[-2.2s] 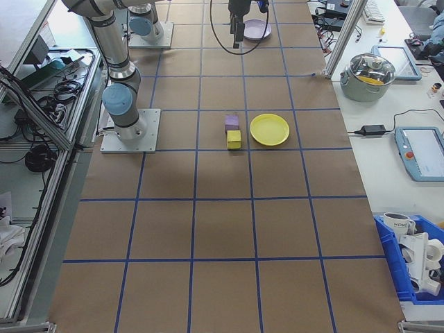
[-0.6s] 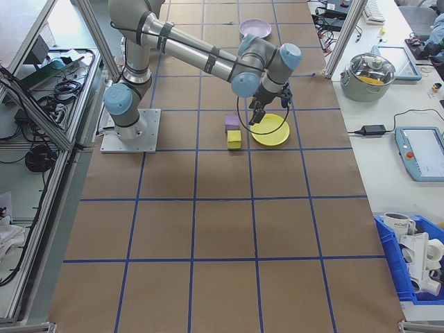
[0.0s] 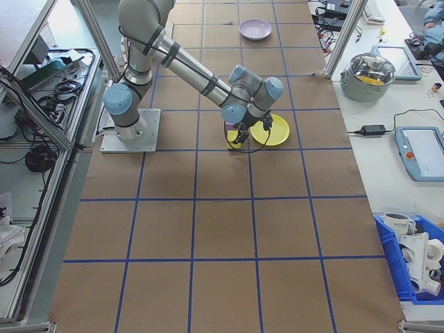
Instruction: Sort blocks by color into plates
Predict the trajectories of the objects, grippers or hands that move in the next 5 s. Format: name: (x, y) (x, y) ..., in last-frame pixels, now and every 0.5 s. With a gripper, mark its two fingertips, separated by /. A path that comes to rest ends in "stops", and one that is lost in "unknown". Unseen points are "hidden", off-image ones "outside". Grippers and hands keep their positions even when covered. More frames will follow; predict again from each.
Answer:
yellow block: (234, 139) (245, 133) (255, 127) (266, 121) (268, 124) (270, 128) stops
purple block: (232, 124) (232, 124) (232, 124) (232, 124) (232, 124) (232, 124) (232, 124) (232, 124) (232, 124) (233, 117) (231, 100)
left gripper: (236, 144)/(237, 135) (246, 137)/(246, 129) (257, 130)/(256, 122) (266, 124)/(265, 116) (264, 123)/(262, 112) (262, 121)/(259, 108) (257, 121)/(253, 108) (246, 124)/(244, 113) (235, 127)/(234, 119) (232, 120)/(231, 113) (230, 103)/(229, 97)

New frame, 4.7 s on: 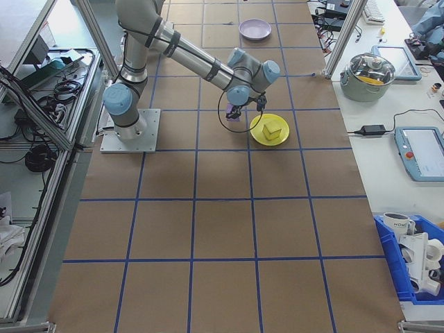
purple block: (233, 113) (230, 93) (227, 73) (226, 59) (226, 61) (227, 62) (228, 62) (228, 62) (228, 62) (228, 62) (231, 56)
left gripper: (232, 117)/(231, 110) (229, 97)/(229, 90) (226, 77)/(226, 70) (225, 63)/(226, 57) (229, 66)/(229, 59) (232, 68)/(233, 61) (232, 67)/(233, 60) (229, 64)/(230, 58) stops

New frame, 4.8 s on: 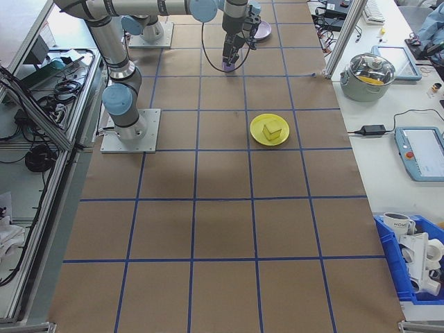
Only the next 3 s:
purple block: (228, 62) (236, 46) (244, 32) (249, 29) (253, 26) (257, 27) (260, 30)
right gripper: (230, 65)/(229, 59) (237, 48)/(237, 42) (243, 35)/(243, 29) (248, 32)/(248, 26) (252, 28)/(252, 23) stops

